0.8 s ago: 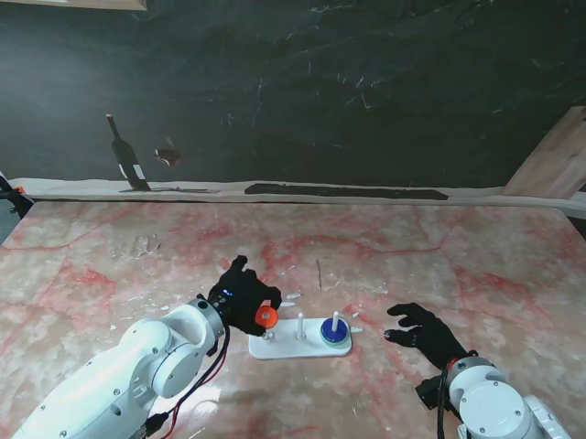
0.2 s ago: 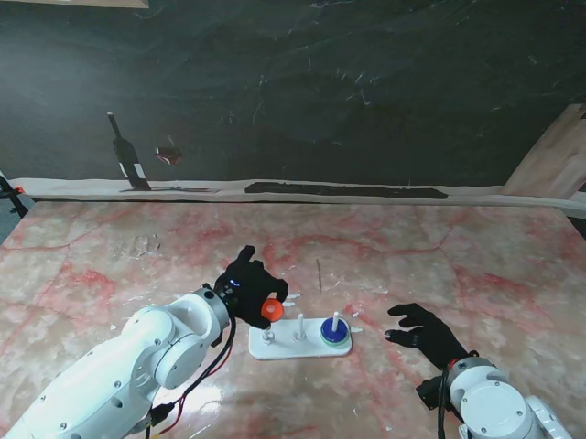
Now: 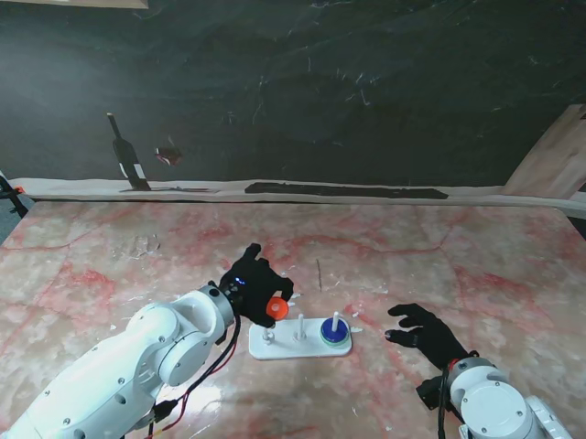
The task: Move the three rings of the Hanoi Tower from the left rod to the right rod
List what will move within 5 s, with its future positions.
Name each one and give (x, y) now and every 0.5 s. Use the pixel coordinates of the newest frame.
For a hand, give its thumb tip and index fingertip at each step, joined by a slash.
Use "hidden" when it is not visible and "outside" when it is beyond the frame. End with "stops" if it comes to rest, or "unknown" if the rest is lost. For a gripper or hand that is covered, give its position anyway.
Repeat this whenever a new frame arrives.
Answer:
orange ring: (277, 308) (302, 304) (323, 301) (334, 302) (336, 303) (337, 305) (338, 308) (338, 310) (337, 313) (336, 316) (335, 321)
left hand: (271, 324)/(286, 296) (295, 319)/(311, 293) (317, 316)/(332, 291) (327, 316)/(343, 292) (328, 317)/(345, 293) (330, 318)/(346, 295) (330, 321)/(347, 298) (330, 323)/(348, 301) (329, 325)/(347, 304) stops

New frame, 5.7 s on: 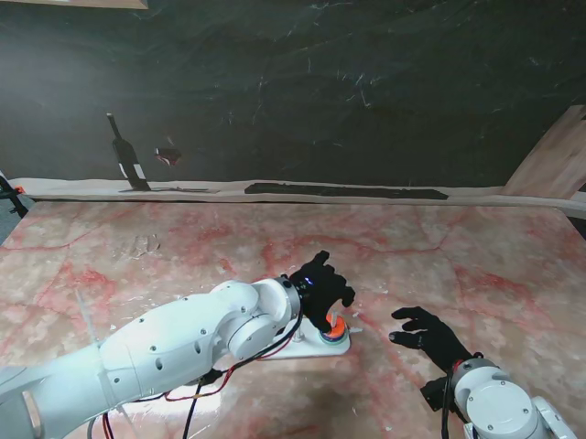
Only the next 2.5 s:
left hand: (327, 329)/(346, 304) (330, 325)/(343, 287) (281, 314)/(272, 272) (266, 323)/(254, 281) (250, 333)/(237, 291) (238, 341)/(223, 299)
right hand: (391, 337)/(393, 316) (391, 337)/(394, 315) (390, 338)/(391, 317) (385, 339)/(387, 316) (380, 340)/(383, 314) (375, 340)/(379, 313)

